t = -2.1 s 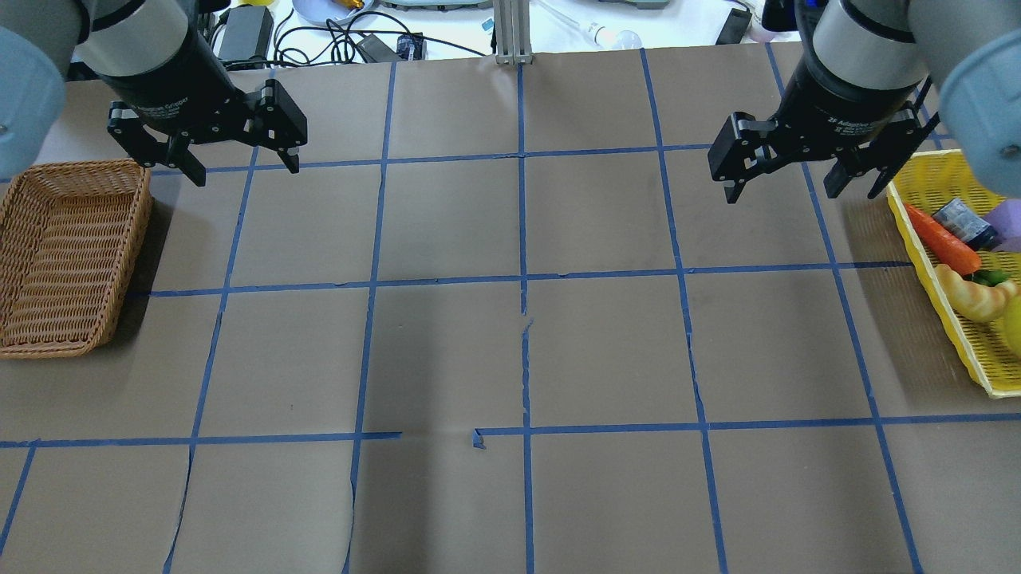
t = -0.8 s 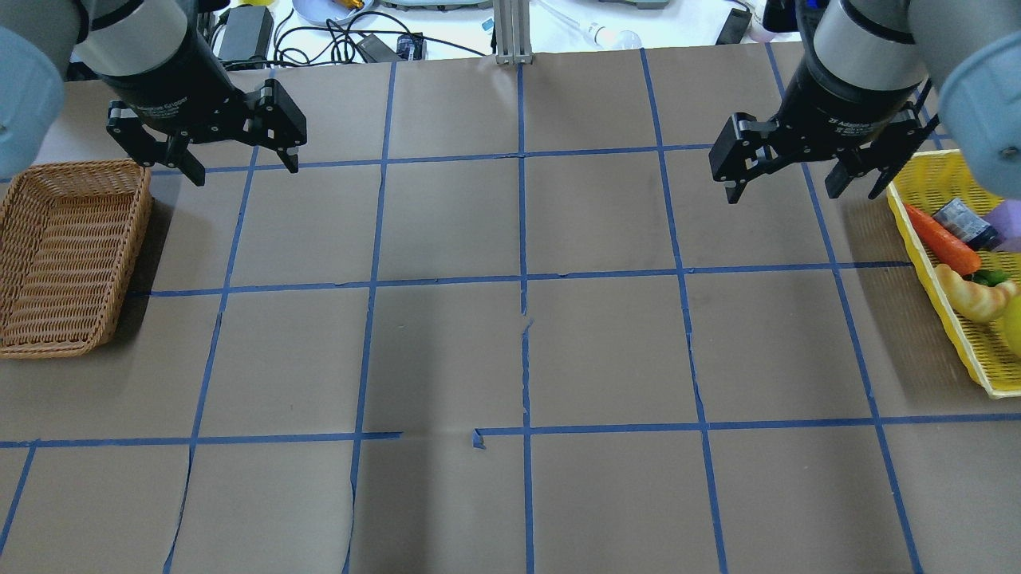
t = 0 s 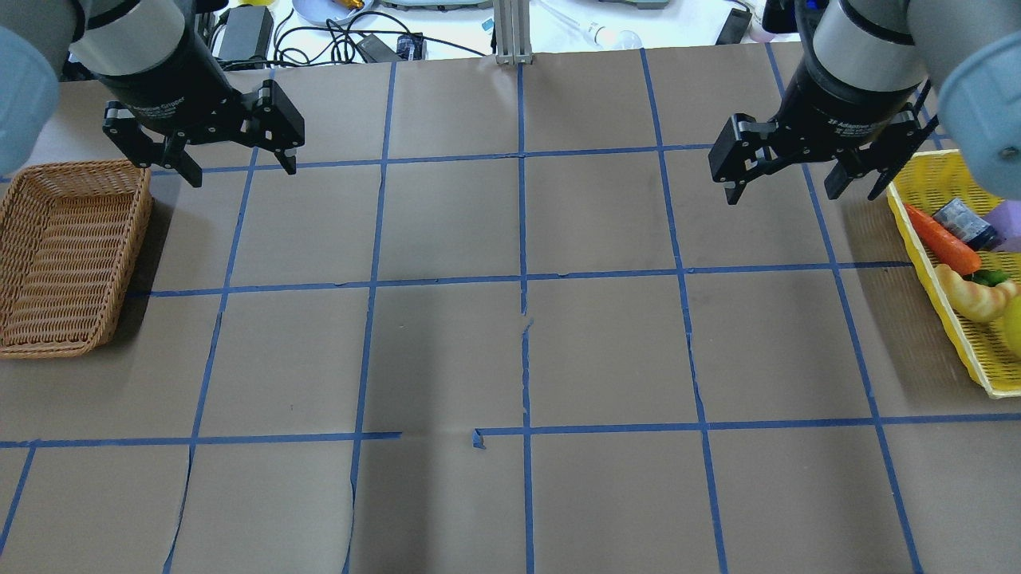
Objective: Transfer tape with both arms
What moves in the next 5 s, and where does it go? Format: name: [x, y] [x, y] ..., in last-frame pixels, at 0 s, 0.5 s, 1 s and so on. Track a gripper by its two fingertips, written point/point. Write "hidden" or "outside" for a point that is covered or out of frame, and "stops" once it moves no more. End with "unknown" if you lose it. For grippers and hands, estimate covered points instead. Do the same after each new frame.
robot's right gripper: [734, 196]/[826, 192] [734, 197]/[827, 193] [734, 197]/[826, 193] [743, 187]/[835, 183] [884, 145]/[980, 150] outside outside outside outside outside outside

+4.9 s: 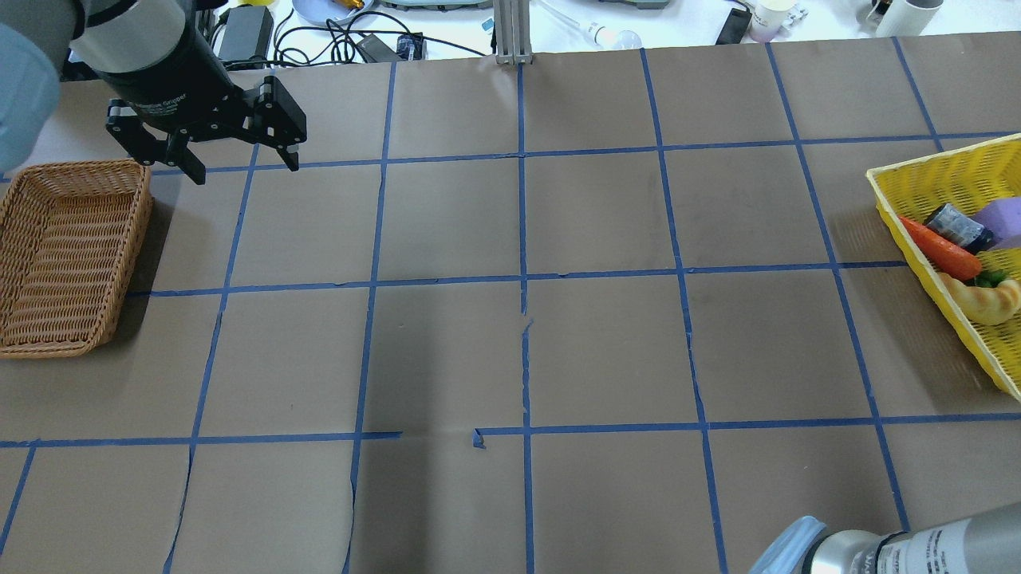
yellow tape roll: hidden [1005, 212] [810, 196] [645, 220] [565, 249] [534, 262] [526, 263] [526, 263] [526, 263] [526, 262] [519, 255]
robot's left gripper: [207, 178]/[292, 164] [206, 177]/[291, 163] [205, 177]/[290, 163] [199, 176]/[285, 162] [199, 179]/[285, 165] [197, 179]/[283, 166] [200, 180]/[285, 167] [223, 181]/[304, 168] [356, 202]/[422, 195] [447, 239]/[505, 237] [472, 252]/[525, 254]
robot's right gripper: outside [1010, 192]/outside [776, 168]/[789, 177] [619, 188]/[627, 198] [549, 218]/[555, 228] [521, 229]/[525, 240] [516, 224]/[522, 239] [547, 170]/[575, 212] [706, 146]/[775, 176] [746, 153]/[832, 173] [687, 170]/[775, 178]

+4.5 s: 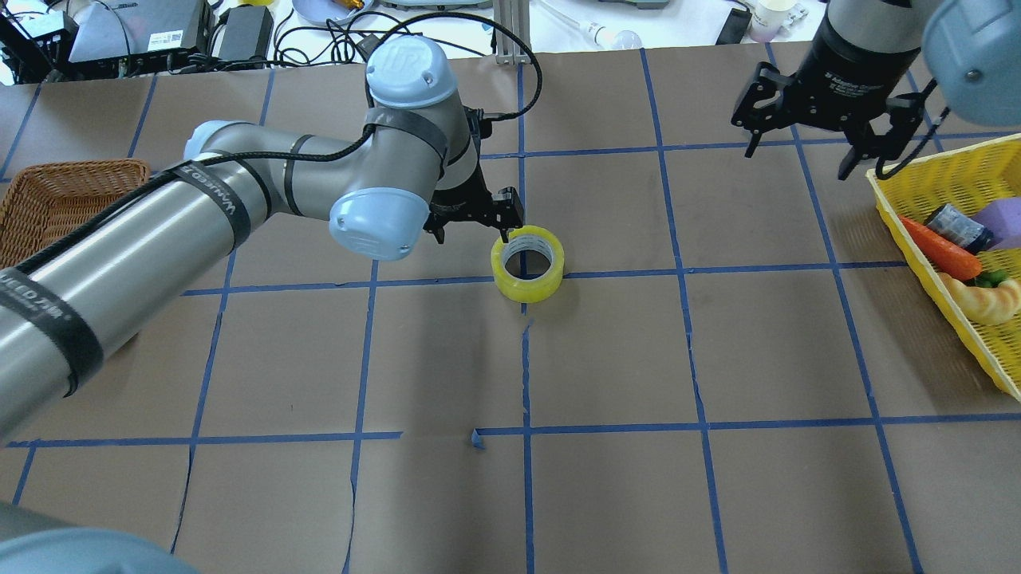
yellow tape roll: [526, 263] [520, 256] [514, 249] [445, 211] [287, 156] [116, 193] [55, 236] [62, 255] [70, 263] stops
robot's left gripper: [443, 235]/[502, 233] [471, 252]/[525, 253] [490, 261]/[510, 262] [429, 216]/[442, 216] [249, 152]/[263, 152] [83, 189]/[97, 190] [12, 233]/[24, 235] [35, 249]/[52, 251] [15, 219]/[61, 225] [83, 166]/[147, 167] [201, 155]/[280, 150]
robot's right gripper: [757, 151]/[843, 172] [689, 169]/[777, 177] [685, 173]/[774, 179] [689, 175]/[778, 176] [691, 176]/[779, 176] [691, 178]/[779, 178] [696, 187]/[784, 186] [701, 187]/[789, 185] [702, 187]/[791, 184] [704, 187]/[792, 183] [708, 198]/[795, 186]

